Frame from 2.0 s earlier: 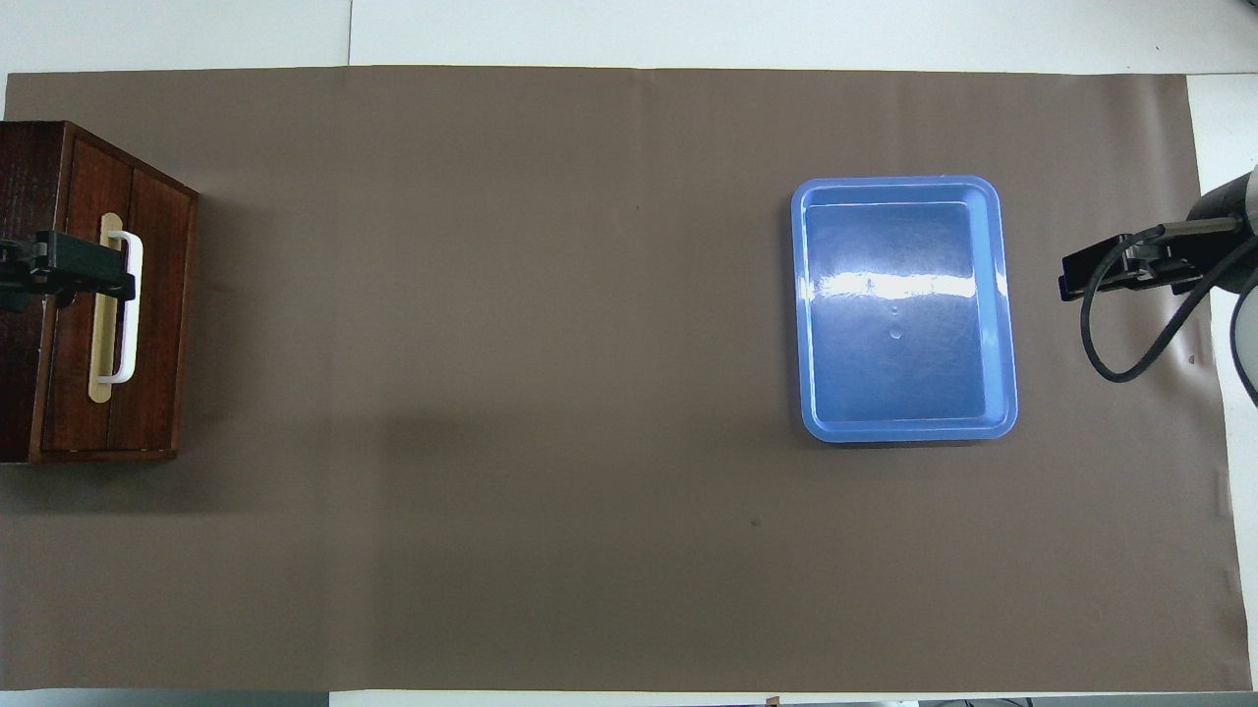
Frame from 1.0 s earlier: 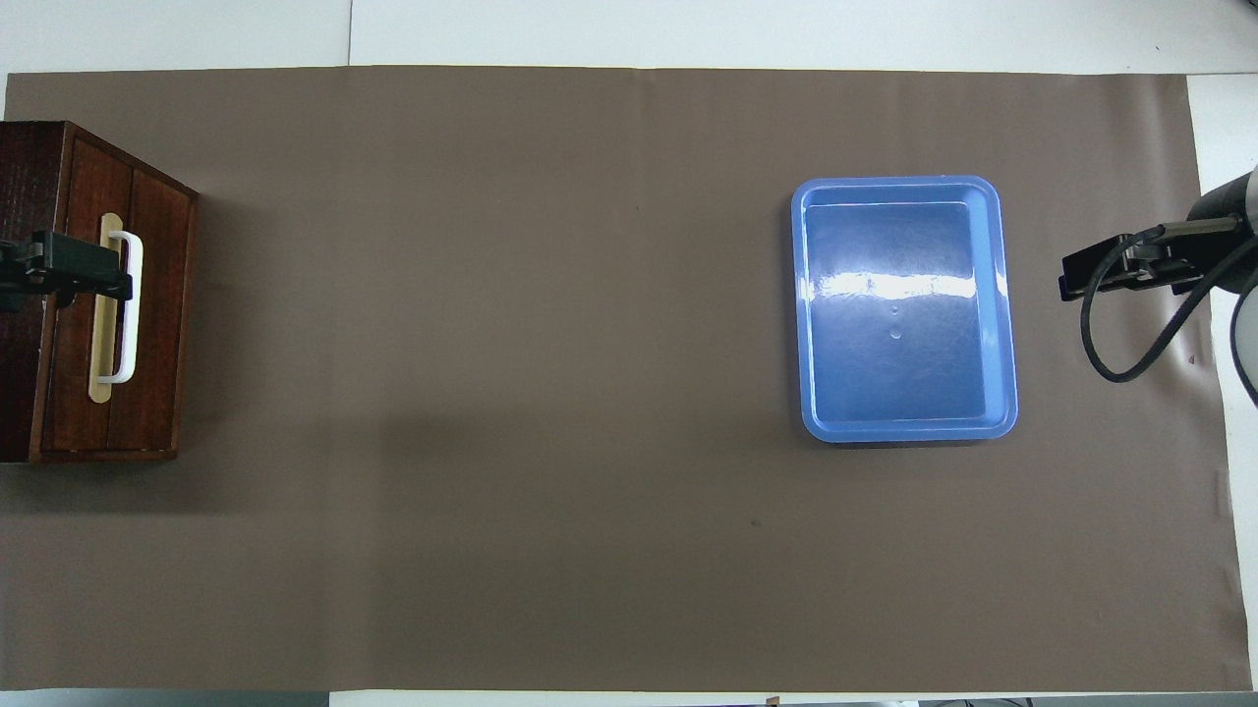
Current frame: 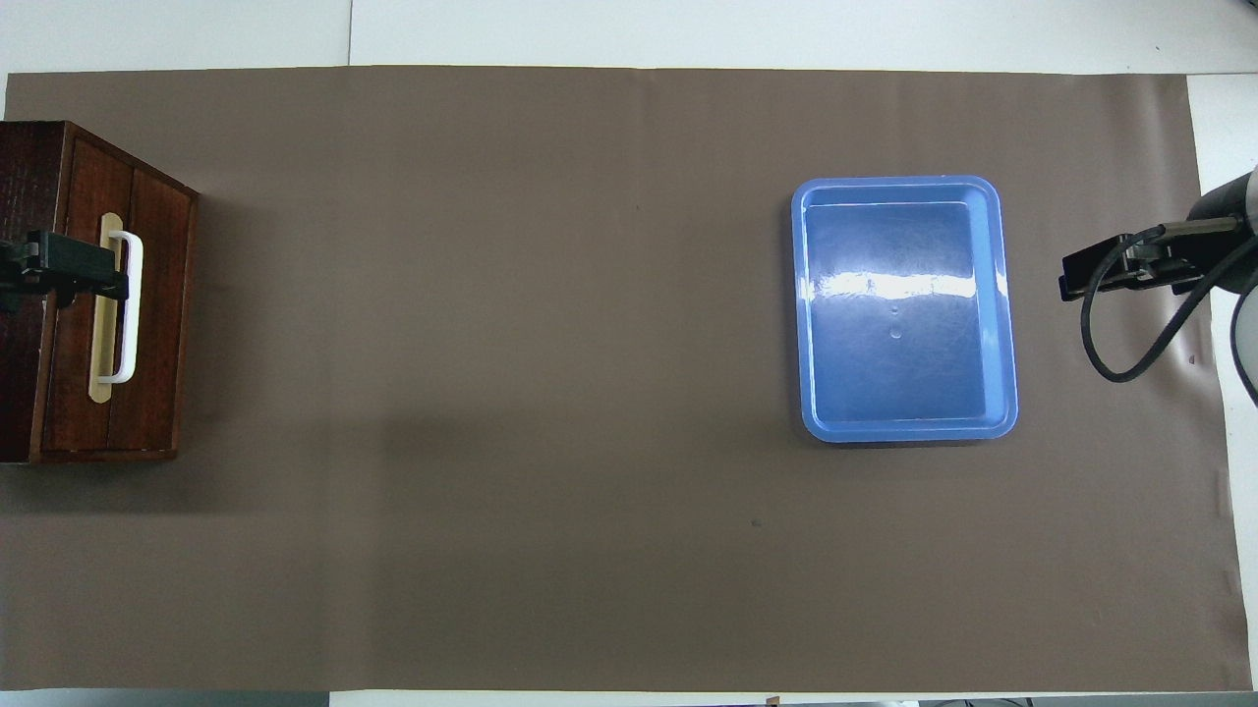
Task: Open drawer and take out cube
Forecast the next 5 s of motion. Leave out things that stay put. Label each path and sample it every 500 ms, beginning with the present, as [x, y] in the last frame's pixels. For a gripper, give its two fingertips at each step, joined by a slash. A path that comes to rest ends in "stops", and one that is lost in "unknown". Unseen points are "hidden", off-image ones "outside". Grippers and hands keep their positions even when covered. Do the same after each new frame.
wooden drawer with white handle: [79, 293] [79, 293] [79, 293] [79, 293] [79, 293] [79, 293] [79, 293] [80, 293] [90, 293] [114, 294] [134, 295]
robot's left gripper: [114, 286]/[10, 299] [114, 286]/[10, 299] [131, 287]/[29, 298] [206, 300]/[110, 300] [212, 309]/[120, 303] [208, 314]/[117, 306] [211, 317]/[122, 311] [220, 308]/[131, 308] [242, 306]/[155, 305] [285, 303]/[200, 298] [312, 305]/[227, 299]
robot's right gripper: [1174, 282]/[1069, 288] [1179, 282]/[1074, 288] [1180, 280]/[1076, 290] [1178, 293]/[1073, 280] [1122, 329]/[1041, 261] [1026, 347]/[988, 254] [952, 334]/[927, 239] [899, 292]/[881, 195] [796, 289]/[774, 205] [716, 256]/[701, 176] [703, 258]/[689, 179]

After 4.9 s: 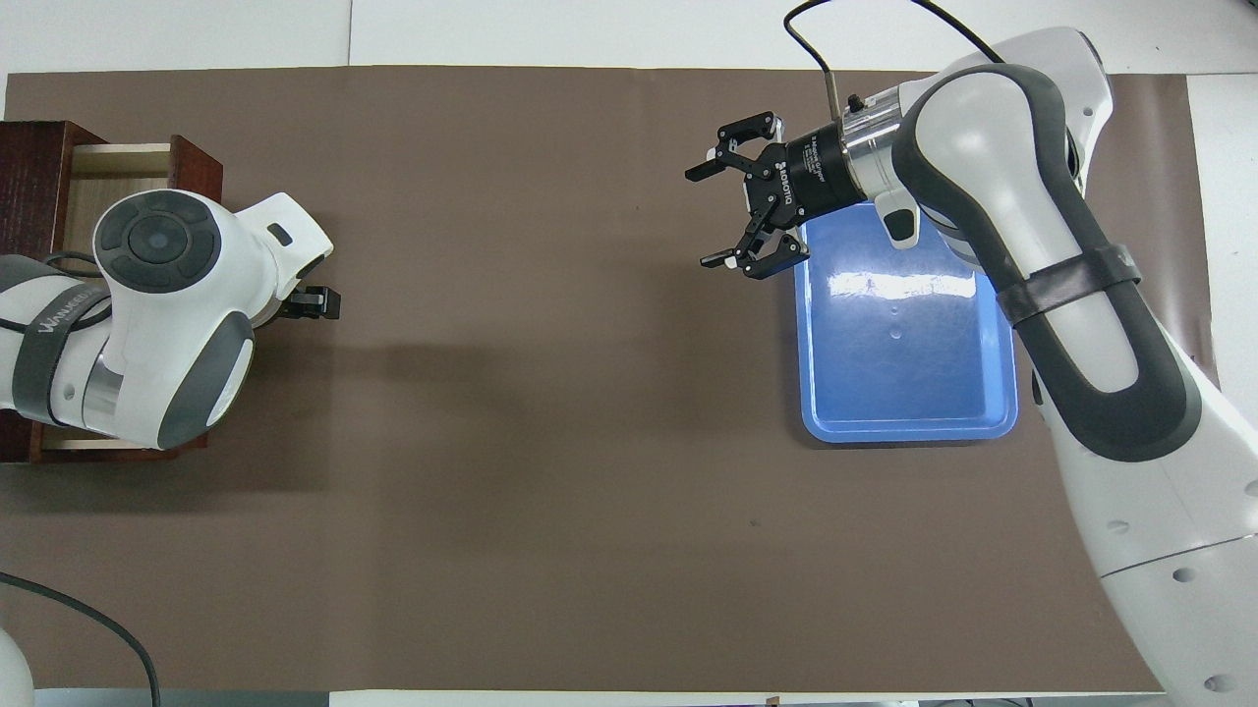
wooden drawer with white handle: [132, 295] [144, 295] [158, 293] stops
robot's left gripper: [311, 305]/[226, 299] [341, 307]/[258, 303] [358, 307]/[275, 305] [370, 307]/[287, 306] [372, 305]/[289, 306] [369, 281]/[283, 283] [339, 251]/[249, 267] [214, 232]/[122, 265] [149, 247]/[61, 286] [139, 241]/[83, 313] [146, 250]/[121, 330]
robot's right gripper: [703, 259]/[688, 180] [712, 263]/[699, 185] [721, 261]/[710, 183] [721, 264]/[710, 187] [721, 264]/[710, 187] [721, 266]/[710, 190] [721, 266]/[710, 189] [720, 274]/[709, 198] stops

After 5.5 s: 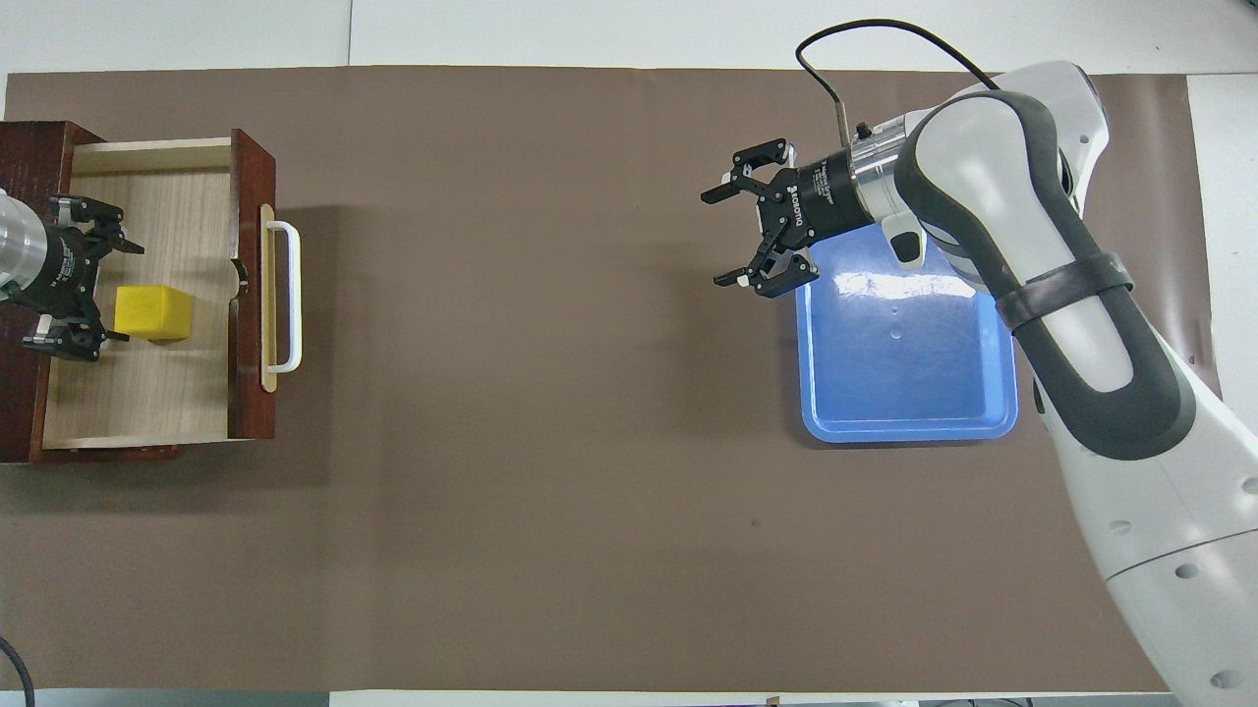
yellow cube: [153, 312] [153, 312] [153, 315] [135, 301] [142, 259] [279, 258] [411, 264] [481, 265] [548, 270] [588, 270] [588, 265]
robot's left gripper: [133, 254]/[121, 335] [143, 268]/[134, 347] [144, 282]/[138, 350] [135, 281]/[131, 328] [115, 227]/[111, 281] [286, 225]/[287, 279] [413, 240]/[416, 292] [501, 237]/[505, 287] [544, 239]/[548, 288] [573, 238]/[580, 285] [573, 237]/[581, 284]
robot's right gripper: [716, 278]/[704, 203] [709, 283]/[696, 207] [709, 283]/[696, 207] [709, 283]/[696, 207] [712, 282]/[699, 206] [711, 284]/[698, 208] [710, 288]/[697, 213] [698, 296]/[682, 221] [688, 305]/[667, 229] [682, 305]/[661, 229] [662, 304]/[644, 228]

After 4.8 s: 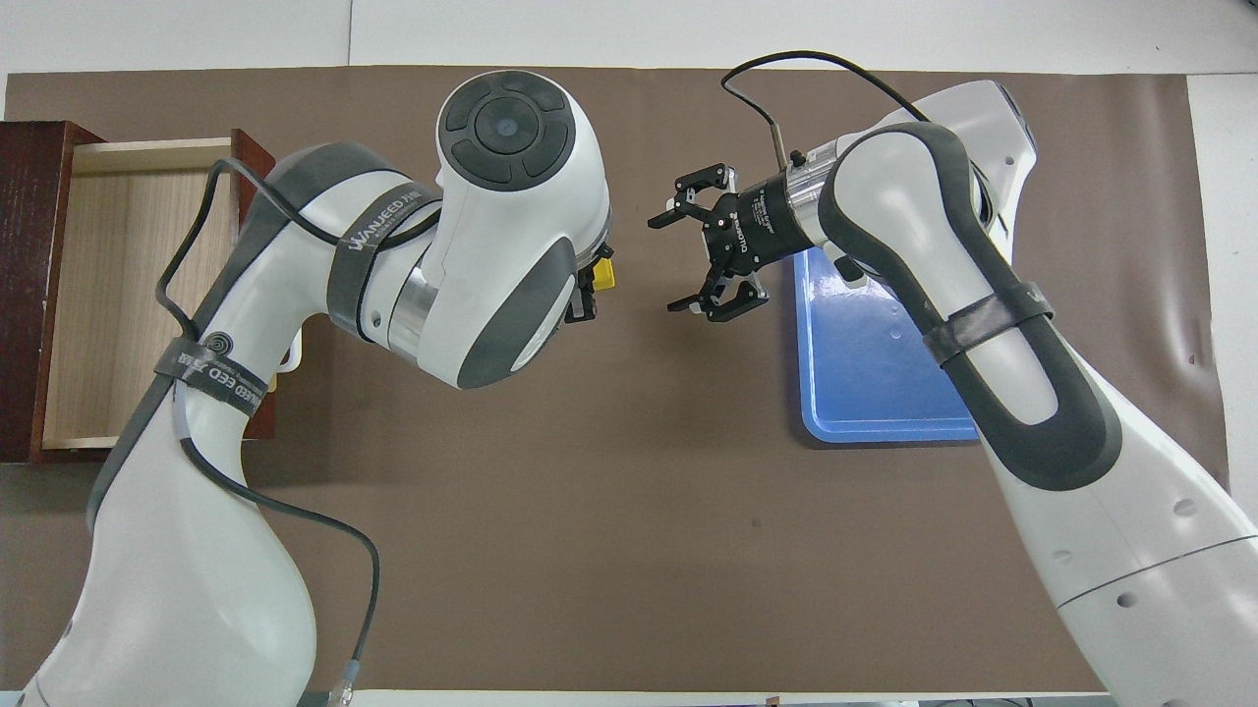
robot's right gripper: [670, 304]/[652, 228] [658, 305]/[642, 228] [644, 312]/[626, 236] [635, 312]/[617, 236] [629, 315]/[611, 238] [629, 314]/[611, 238] [629, 314]/[611, 237] [622, 300]/[610, 245] stops

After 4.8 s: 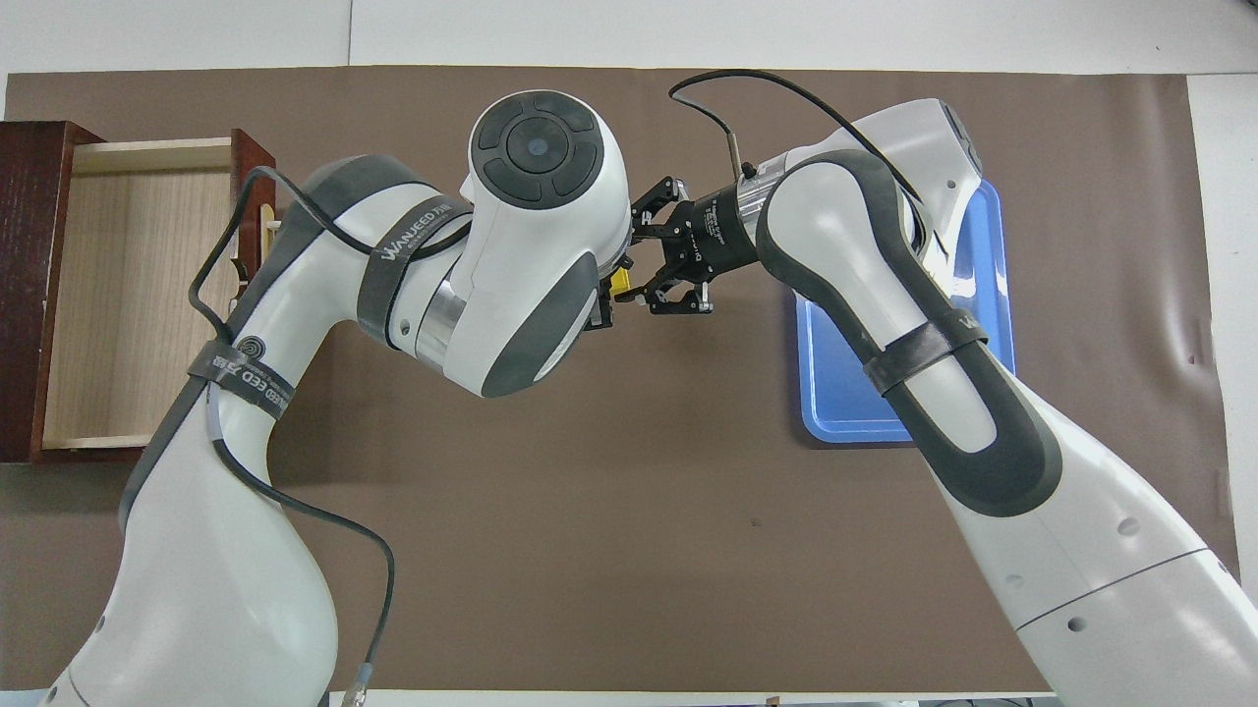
wooden drawer with white handle: [167, 291] [167, 291] [167, 291] [167, 291] [167, 291] [167, 291] [167, 291] [167, 291] [146, 291] [120, 291] [97, 291]
yellow cube: [603, 271] [603, 271] [601, 270] [600, 269] [627, 259] [706, 229] [784, 234] [912, 290] [911, 301] stops
robot's left gripper: [589, 244]/[597, 290] [589, 244]/[597, 290] [588, 241]/[596, 293] [581, 223]/[595, 304] [486, 196]/[500, 281] [361, 199]/[368, 280] [271, 223]/[272, 300] [263, 237]/[263, 314] [229, 236]/[225, 314] [169, 236]/[163, 314] [120, 235]/[116, 314]
robot's right gripper: [618, 295]/[609, 250] [618, 295]/[609, 250] [617, 295]/[608, 250] [613, 295]/[605, 250] [618, 292]/[610, 247] [714, 258]/[708, 214] [834, 279]/[825, 235] [917, 314]/[910, 272] [913, 325]/[906, 285] stops

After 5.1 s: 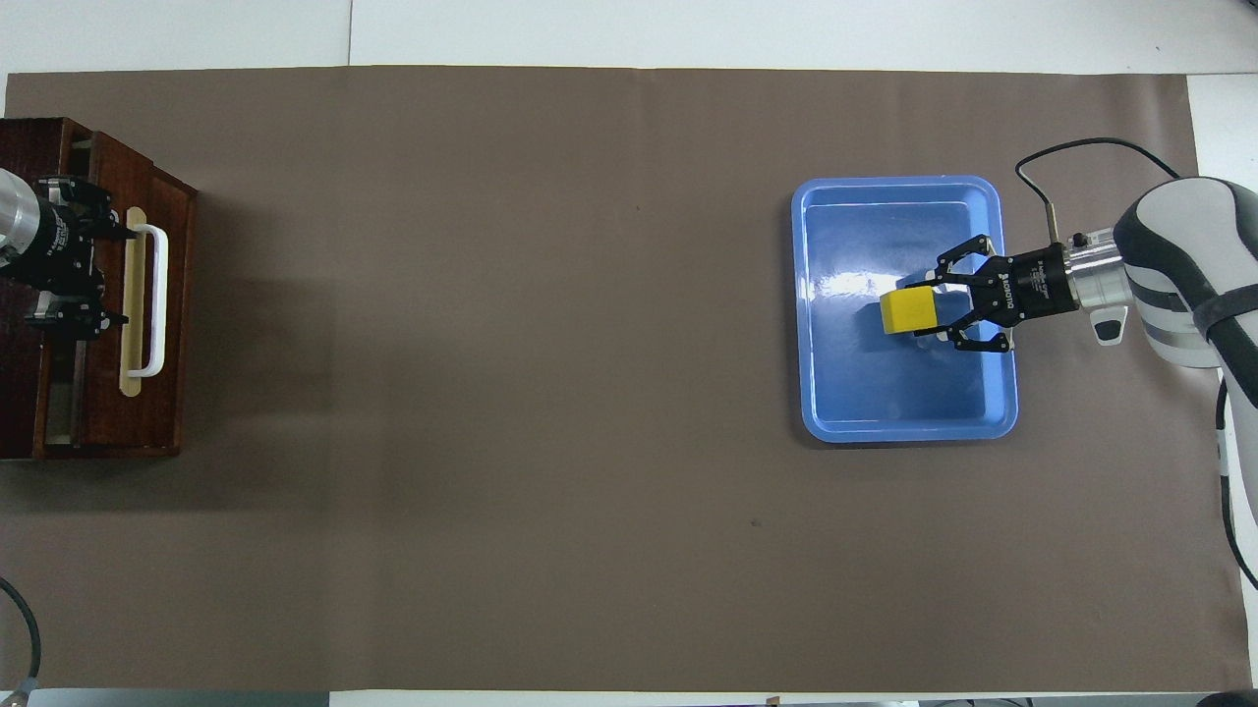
robot's left gripper: [117, 235]/[113, 314] [106, 234]/[93, 313] [106, 235]/[92, 314] [98, 240]/[88, 318] [91, 241]/[82, 320] [90, 242]/[81, 320] [57, 232]/[35, 318] [101, 236]/[33, 312] [168, 292]/[72, 314] [151, 316]/[52, 335] [144, 316]/[44, 332]
robot's right gripper: [913, 330]/[905, 291] [909, 328]/[902, 290] [900, 334]/[891, 296] [904, 335]/[894, 297] [908, 338]/[896, 289] [922, 327]/[906, 259] [956, 313]/[924, 240] [1020, 319]/[964, 246] [1070, 347]/[979, 300] [1117, 334]/[1015, 327] [1139, 320]/[1035, 319]

